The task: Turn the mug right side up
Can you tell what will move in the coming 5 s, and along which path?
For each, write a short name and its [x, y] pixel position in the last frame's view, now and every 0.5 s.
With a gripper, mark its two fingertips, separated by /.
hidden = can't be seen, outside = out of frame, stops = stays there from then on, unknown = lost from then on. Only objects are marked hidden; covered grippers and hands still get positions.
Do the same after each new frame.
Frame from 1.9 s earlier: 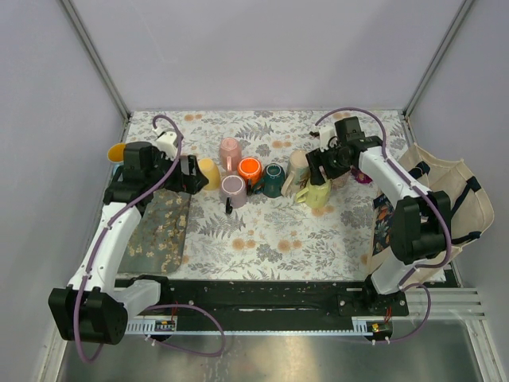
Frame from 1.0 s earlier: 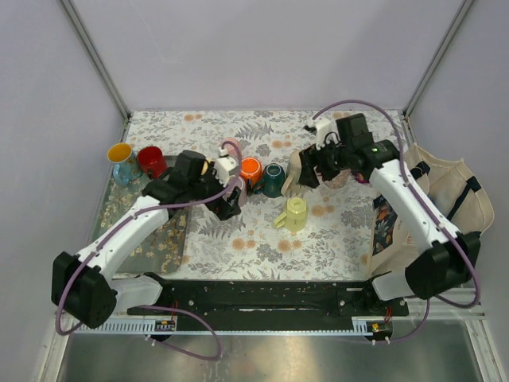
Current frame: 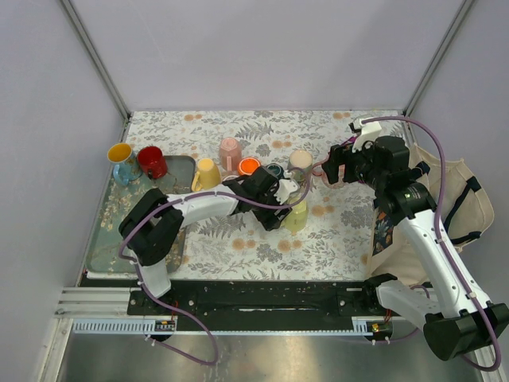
light green mug: [294, 215] [294, 213] [282, 196] [269, 143] [268, 141] [272, 150] [270, 162] [291, 204] [288, 218] [284, 220] [282, 219]
robot's left gripper: [269, 212]/[279, 227] [277, 221]/[280, 226] [267, 210]/[269, 212] [253, 158]/[255, 159] [260, 159]/[260, 157] [265, 169]/[265, 167] [259, 177]/[260, 169] [251, 167]/[252, 160] [211, 166]/[228, 177] [185, 155]/[207, 166] [186, 151]/[207, 164]
robot's right gripper: [323, 165]/[347, 157] [324, 165]/[348, 157] [322, 168]/[345, 158] [304, 163]/[321, 144] [284, 169]/[294, 145] [274, 166]/[279, 146] [276, 156]/[277, 154] [286, 186]/[286, 184] [283, 205]/[282, 204] [279, 209]/[279, 207] [279, 208]/[278, 207]

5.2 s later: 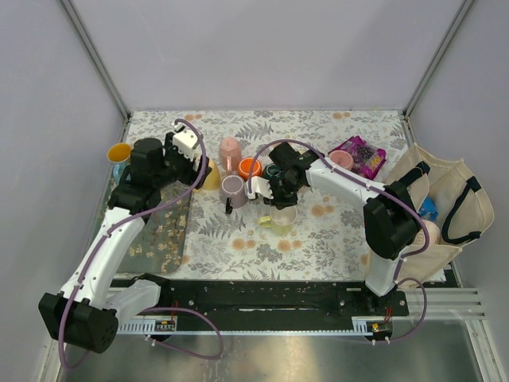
light green mug: [282, 219] [281, 218] [281, 218] [281, 218] [281, 218] [278, 203] [238, 162] [194, 145] [182, 154] [178, 157] [178, 158]
robot's left gripper: [191, 154]/[211, 168] [203, 158]/[220, 175] [237, 179]/[244, 201] [258, 204]/[260, 221] [267, 218]/[268, 229] [264, 218]/[264, 221] [227, 169]/[229, 171] [180, 158]/[184, 159] [175, 170]/[178, 171] stops
robot's right gripper: [279, 208]/[278, 206] [278, 210]/[276, 200] [305, 178]/[312, 161] [325, 174]/[338, 160] [324, 172]/[338, 159] [323, 173]/[336, 160] [321, 169]/[334, 157] stops

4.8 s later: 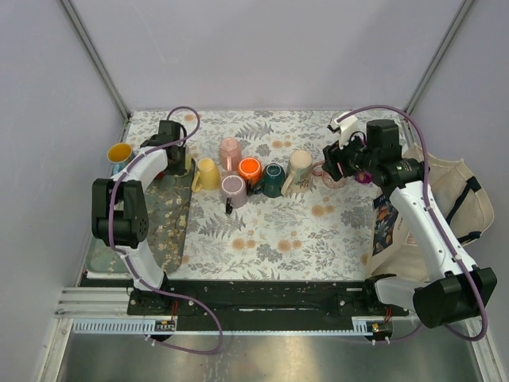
dark teal mug: [272, 181] [272, 181] [272, 181] [272, 181] [272, 181] [273, 187] [274, 200] [276, 207] [277, 208] [281, 204] [277, 188]
robot's left gripper: [175, 174]/[179, 174] [167, 175]/[183, 175] [136, 142]/[168, 142] [165, 154]/[192, 154] [171, 163]/[195, 163] [168, 159]/[190, 160] [201, 172]/[218, 188] [245, 202]/[254, 223] [258, 213]/[267, 228] [268, 215]/[270, 218] [262, 193]/[264, 196]
robot's right gripper: [323, 167]/[337, 155] [322, 167]/[337, 155] [335, 153]/[354, 138] [297, 173]/[308, 161] [269, 172]/[279, 152] [269, 181]/[277, 163] [274, 198]/[277, 181] [291, 206]/[298, 182] [309, 223]/[322, 202] [308, 218]/[324, 200] [304, 204]/[317, 180]

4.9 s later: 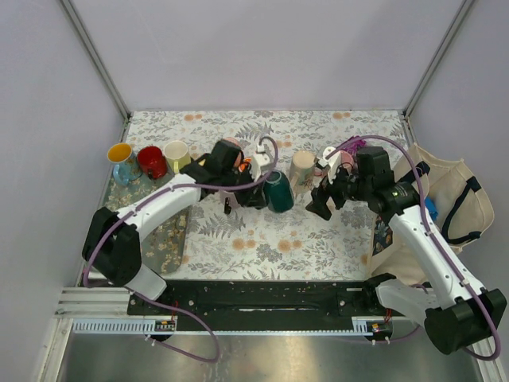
dark teal mug: [278, 192] [272, 173] [274, 167] [276, 161] [283, 182] [290, 204] [285, 209] [280, 214] [277, 218] stops
robot's left gripper: [264, 201]/[266, 204] [264, 189]/[265, 189] [271, 179]/[271, 177] [270, 177]/[271, 174] [264, 182]/[265, 172] [211, 164]/[229, 173] [192, 166]/[214, 177] [190, 166]/[212, 178] [196, 166]/[215, 177] [200, 159]/[218, 172] [238, 176]/[244, 201]
robot's right gripper: [306, 207]/[319, 184] [291, 183]/[303, 154] [286, 185]/[292, 155] [282, 177]/[287, 151] [281, 161]/[282, 157] [285, 194]/[285, 190] [281, 208]/[281, 205] [276, 210]/[276, 207] [276, 210]/[275, 207] [276, 211]/[275, 196] [305, 203]/[315, 179]

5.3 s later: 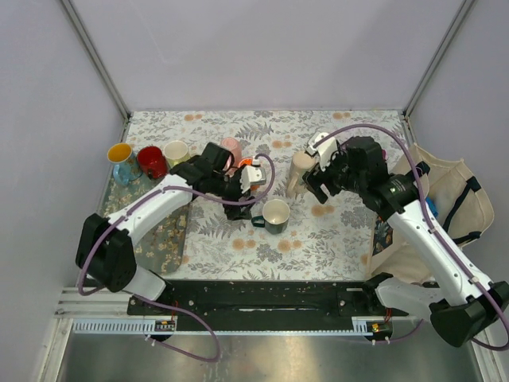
dark teal mug: [275, 216] [276, 217] [277, 218] [273, 216] [241, 202] [171, 193] [131, 189] [125, 191] [125, 187] [122, 185] [120, 185]
robot's left gripper: [248, 196]/[252, 218] [257, 206]/[260, 223] [261, 214]/[263, 226] [262, 222]/[263, 225] [224, 195]/[226, 199] [137, 185]/[141, 186] [120, 205]/[124, 205] [122, 208]/[126, 208] [120, 201]/[124, 200] [112, 199]/[120, 199] [111, 200]/[115, 200]
robot's right gripper: [307, 187]/[324, 166] [315, 196]/[334, 174] [319, 189]/[339, 170] [318, 186]/[339, 169] [321, 185]/[343, 168] [317, 181]/[339, 166] [310, 168]/[331, 155] [305, 157]/[325, 146] [305, 157]/[325, 146] [305, 160]/[326, 148] [306, 166]/[327, 155]

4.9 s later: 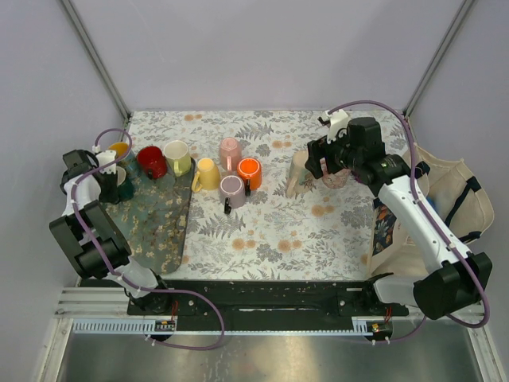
mauve mug with black handle: [232, 192] [232, 192] [232, 192] [232, 192] [232, 192] [232, 192] [232, 192] [232, 192] [239, 186] [248, 179] [259, 169]
robot's left gripper: [112, 199]/[116, 200] [103, 198]/[112, 198] [92, 190]/[107, 192] [163, 167]/[186, 184] [205, 180]/[224, 194] [198, 186]/[220, 199] [220, 197]/[233, 202] [223, 202]/[230, 205] [221, 208]/[224, 209] [231, 206]/[233, 207] [248, 180]/[249, 180]
robot's right gripper: [306, 165]/[327, 153] [307, 168]/[327, 156] [309, 169]/[329, 156] [304, 170]/[323, 155] [305, 169]/[321, 151] [275, 178]/[287, 159] [276, 187]/[290, 169] [278, 188]/[292, 169] [279, 189]/[293, 170] [284, 193]/[295, 172] [277, 192]/[284, 165]

